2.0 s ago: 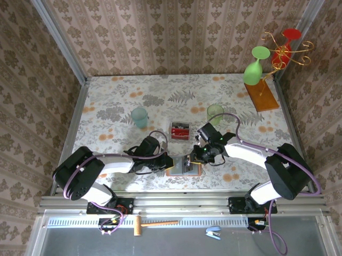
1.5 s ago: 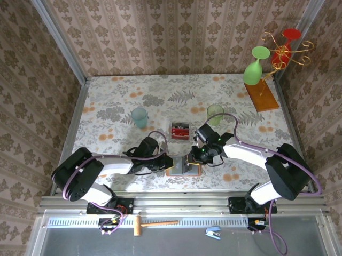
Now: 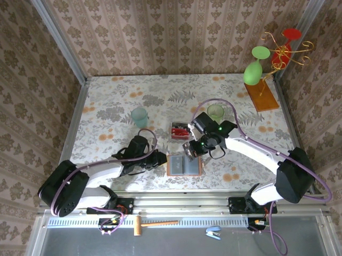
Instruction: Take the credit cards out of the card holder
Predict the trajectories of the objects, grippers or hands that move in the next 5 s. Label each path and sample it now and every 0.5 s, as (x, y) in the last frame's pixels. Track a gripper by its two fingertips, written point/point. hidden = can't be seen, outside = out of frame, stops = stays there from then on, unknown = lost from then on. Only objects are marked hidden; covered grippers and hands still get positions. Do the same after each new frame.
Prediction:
black credit card: (189, 151) (187, 140) (185, 129) (182, 122) (180, 123) (181, 125) stops
robot's left gripper: (167, 161)/(168, 160) (163, 161)/(165, 160) (159, 160)/(161, 159) (156, 160)/(158, 158) (155, 159)/(157, 158) (155, 159)/(157, 157) (155, 159)/(157, 157) (157, 158)/(158, 157) (163, 162)/(164, 161) (169, 161)/(170, 160) (169, 162)/(170, 161)
robot's right gripper: (192, 152)/(192, 152) (191, 140)/(191, 140) (191, 127)/(191, 127) (186, 120)/(186, 120) (183, 121)/(183, 121) (184, 124)/(184, 124) (183, 124)/(184, 121) (182, 128)/(184, 126) (182, 139)/(184, 138) (181, 146)/(181, 146) (182, 156)/(182, 156)

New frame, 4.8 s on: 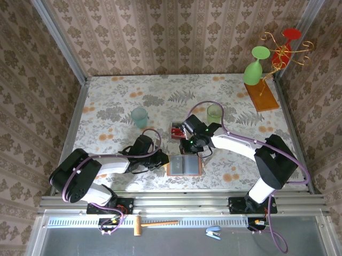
robot's left gripper: (169, 162)/(170, 161) (169, 163)/(169, 163) (168, 164)/(169, 164) (168, 164)/(169, 164) (168, 164)/(169, 164) (168, 164)/(169, 164) (168, 164)/(169, 164) (171, 159)/(173, 158) (174, 162)/(177, 160) (174, 162)/(178, 160) (176, 161)/(179, 159)
robot's right gripper: (182, 152)/(182, 152) (179, 158)/(182, 158) (176, 162)/(180, 162) (176, 163)/(180, 164) (176, 163)/(181, 164) (179, 163)/(183, 164) (181, 163)/(184, 164) stops

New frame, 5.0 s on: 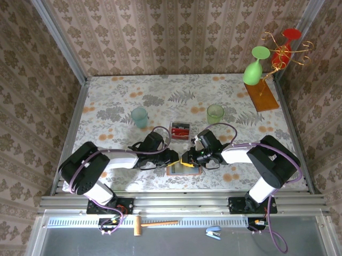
robot's left gripper: (176, 161)/(179, 159) (177, 161)/(180, 159) (180, 160)/(183, 158) (184, 157)/(189, 155) (189, 159)/(195, 157) (191, 159)/(196, 156) (190, 160)/(195, 157) (185, 160)/(191, 158) (179, 162)/(184, 159) (175, 163)/(178, 161) (173, 166)/(175, 164)
robot's right gripper: (181, 162)/(184, 163) (183, 161)/(186, 162) (190, 155)/(194, 156) (198, 152)/(202, 154) (201, 152)/(205, 154) (201, 152)/(206, 154) (201, 152)/(205, 154) (197, 155)/(201, 158) (188, 156)/(192, 158) (184, 160)/(187, 161) (181, 161)/(184, 162)

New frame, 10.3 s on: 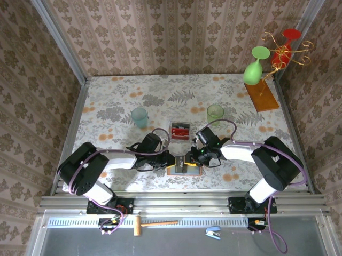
black VIP credit card: (181, 164) (181, 164) (182, 164) (187, 165) (190, 164) (189, 163) (189, 163) (188, 163) (189, 163) (190, 160) (191, 151)
robot's right gripper: (185, 162)/(188, 163) (184, 162)/(186, 163) (186, 161)/(186, 162) (191, 161)/(191, 162) (193, 161)/(193, 161) (190, 160)/(191, 160) (189, 162)/(191, 162) (190, 162)/(190, 162) (190, 162)/(190, 162) (192, 159)/(192, 159) (194, 150)/(194, 150)

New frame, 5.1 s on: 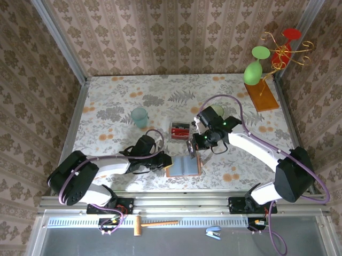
black VIP credit card: (191, 149) (188, 132) (185, 116) (183, 117) (181, 121) (181, 124) stops
robot's left gripper: (171, 164)/(173, 163) (165, 161)/(167, 160) (159, 158)/(161, 156) (154, 158)/(157, 157) (153, 159)/(155, 157) (152, 159)/(155, 157) (152, 160)/(155, 158) (145, 160)/(151, 157) (126, 152)/(143, 146) (106, 147)/(124, 141) (93, 137)/(112, 133)
robot's right gripper: (194, 147)/(194, 147) (190, 131)/(190, 131) (187, 114)/(187, 114) (185, 115)/(185, 115) (183, 118)/(183, 118) (182, 121)/(182, 121) (181, 123)/(182, 122) (186, 122)/(188, 117) (198, 130)/(208, 117) (222, 129)/(240, 123) (236, 124)/(255, 126)

